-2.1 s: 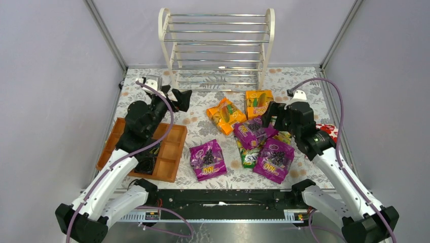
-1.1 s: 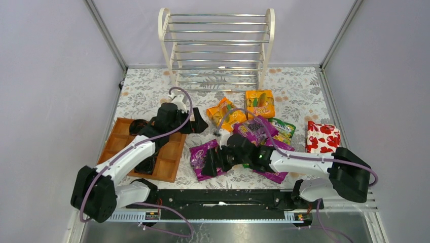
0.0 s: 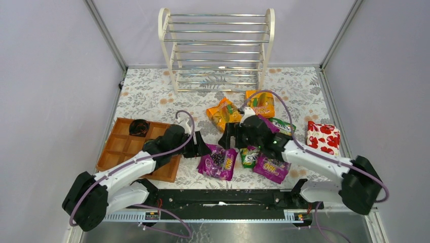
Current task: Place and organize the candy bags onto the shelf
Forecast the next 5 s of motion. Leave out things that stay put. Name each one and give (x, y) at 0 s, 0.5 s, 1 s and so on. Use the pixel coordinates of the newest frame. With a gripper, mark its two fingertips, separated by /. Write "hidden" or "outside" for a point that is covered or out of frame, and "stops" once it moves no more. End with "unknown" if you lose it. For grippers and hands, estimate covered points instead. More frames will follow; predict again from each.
purple candy bag: (218, 162) (218, 161) (217, 161) (216, 160) (215, 160) (215, 159) (217, 159) (219, 160) (221, 161) (223, 152) (216, 124)
robot's left gripper: (201, 152)/(211, 151) (228, 164)/(235, 167) (231, 173)/(238, 178) (232, 172)/(235, 175) (230, 174)/(234, 177) (229, 171)/(229, 171) (230, 167)/(230, 167) (231, 167)/(231, 167) (230, 167)/(230, 167) (220, 153)/(230, 161) (188, 124)/(205, 134)
robot's right gripper: (219, 142)/(235, 140) (245, 143)/(261, 142) (253, 147)/(269, 148) (255, 149)/(272, 150) (254, 151)/(271, 152) (239, 155)/(254, 158) (220, 154)/(233, 164) (219, 156)/(231, 166) (216, 156)/(224, 162) (219, 155)/(224, 159) (216, 122)/(220, 127)

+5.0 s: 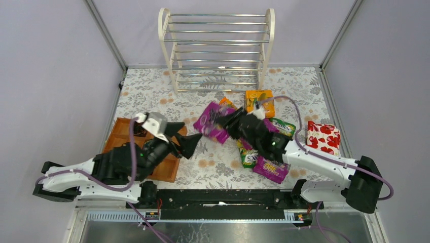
purple candy bag: (215, 122) (214, 57) (220, 25) (244, 19) (250, 18) (250, 20) stops
robot's left gripper: (186, 123)/(202, 133) (170, 126)/(191, 134) (172, 127)/(193, 135) (177, 125)/(198, 132) (179, 125)/(200, 132) (179, 125)/(200, 132) (179, 125)/(200, 132) (181, 124)/(202, 132) (178, 112)/(200, 118) (172, 102)/(195, 104) (169, 99)/(191, 100)
robot's right gripper: (217, 118)/(221, 123) (213, 48)/(217, 55) (220, 21)/(223, 28) (246, 15)/(248, 23) (251, 10)/(252, 21) (247, 12)/(250, 29) (253, 28)/(260, 47) (242, 76)/(259, 79) (231, 84)/(247, 84) (248, 75)/(262, 79) (252, 83)/(265, 88)

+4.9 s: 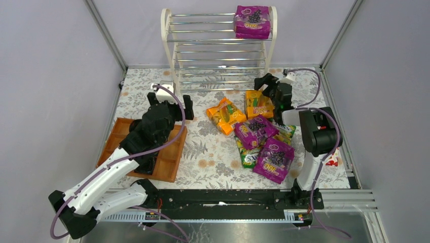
purple candy bag: (255, 132) (255, 132) (255, 132) (255, 132) (246, 135) (241, 136) (238, 137) (236, 137) (234, 138) (233, 136) (230, 117)
robot's left gripper: (169, 99)/(191, 101) (190, 105)/(208, 107) (224, 139)/(236, 137) (233, 148)/(245, 145) (231, 140)/(241, 135) (226, 142)/(231, 140) (223, 145)/(228, 143) (222, 145)/(227, 143) (220, 145)/(225, 144) (214, 143)/(224, 141) (187, 110)/(202, 111)
robot's right gripper: (255, 79)/(269, 84) (245, 103)/(259, 107) (263, 110)/(278, 117) (264, 120)/(274, 131) (249, 127)/(256, 135) (248, 129)/(257, 139) (238, 130)/(248, 138) (232, 134)/(241, 137) (231, 138)/(238, 140) (232, 137)/(236, 141) (235, 123)/(237, 128)

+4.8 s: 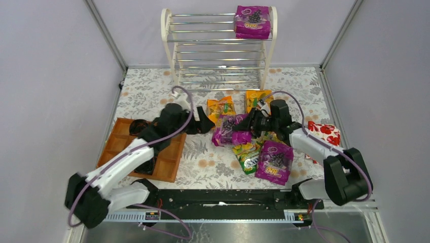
purple candy bag: (232, 130) (227, 91) (213, 40) (207, 23) (211, 24) (216, 24) stops
robot's left gripper: (200, 124)/(214, 124) (169, 110)/(186, 112) (169, 121)/(187, 123) (168, 123)/(186, 125) (168, 122)/(187, 124) (168, 122)/(187, 124) (168, 122)/(187, 124) (167, 122)/(187, 124) (167, 122)/(186, 124) (168, 122)/(187, 124) (172, 118)/(191, 119)
robot's right gripper: (233, 129)/(236, 133) (233, 104)/(234, 109) (216, 27)/(217, 33) (202, 24)/(205, 30) (209, 20)/(212, 27) (208, 16)/(215, 31) (211, 22)/(215, 33) (213, 22)/(217, 32) (209, 38)/(220, 51) (244, 74)/(261, 79) (239, 106)/(255, 106)

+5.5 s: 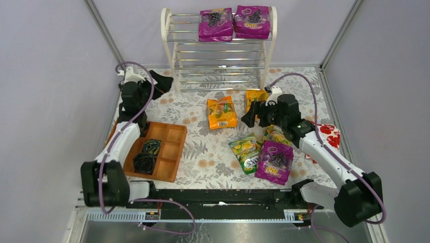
purple candy bag: (216, 26) (216, 26) (218, 26) (223, 30) stops
purple candy bag: (274, 162) (274, 162) (274, 162) (274, 162) (274, 162) (274, 162) (274, 162) (262, 160) (248, 156) (243, 154) (243, 154)
green and yellow candy bag: (249, 154) (249, 154) (249, 154) (249, 154) (249, 154) (249, 154) (249, 154) (240, 148) (230, 141) stops
robot's left gripper: (159, 85)/(172, 78) (153, 55)/(159, 43) (168, 61)/(173, 52) (173, 73)/(178, 64) (159, 84)/(170, 75) (196, 106)/(210, 106) (201, 111)/(214, 113) (201, 110)/(214, 112) (200, 110)/(213, 112) (209, 124)/(222, 125) (223, 155)/(235, 158)
robot's right gripper: (242, 119)/(256, 116) (238, 122)/(253, 117) (240, 121)/(256, 117) (241, 121)/(257, 116) (241, 124)/(257, 120) (248, 125)/(267, 126) (271, 144)/(290, 152) (259, 155)/(276, 163) (224, 139)/(238, 143) (255, 124)/(270, 131) (249, 141)/(259, 148)

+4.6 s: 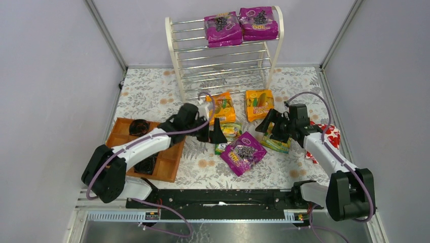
purple candy bag: (243, 154) (243, 154) (235, 157) (235, 157) (235, 157) (235, 156) (235, 151) (236, 142) (230, 100) (212, 22) (201, 9)
robot's left gripper: (215, 139)/(227, 141) (221, 155)/(232, 157) (213, 149)/(222, 150) (210, 161)/(224, 164) (220, 162)/(227, 162) (220, 160)/(227, 161) (217, 154)/(226, 156) (206, 133)/(218, 137) (174, 114)/(192, 116) (171, 120)/(189, 121) (173, 125)/(192, 127)
robot's right gripper: (256, 130)/(269, 137) (247, 144)/(257, 150) (240, 152)/(250, 156) (241, 153)/(249, 159) (234, 156)/(240, 162) (234, 155)/(239, 160) (235, 151)/(239, 155) (236, 142)/(240, 145) (233, 107)/(238, 104) (212, 27)/(219, 20) (197, 20)/(204, 13)

